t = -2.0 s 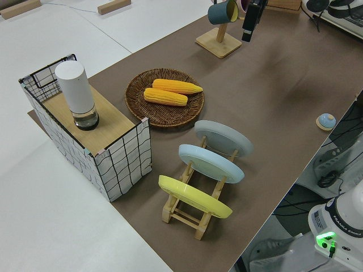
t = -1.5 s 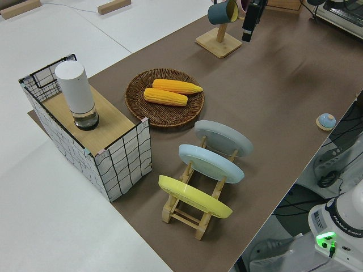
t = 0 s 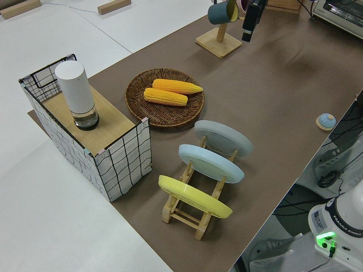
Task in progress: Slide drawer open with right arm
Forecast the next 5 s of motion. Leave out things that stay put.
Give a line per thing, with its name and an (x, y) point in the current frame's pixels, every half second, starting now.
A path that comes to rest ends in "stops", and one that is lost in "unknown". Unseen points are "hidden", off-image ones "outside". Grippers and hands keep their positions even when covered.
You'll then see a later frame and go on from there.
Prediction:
wooden drawer: hidden hidden hidden hidden (282, 2) (283, 2) (284, 2) (285, 3) (288, 3) (292, 3) (296, 3)

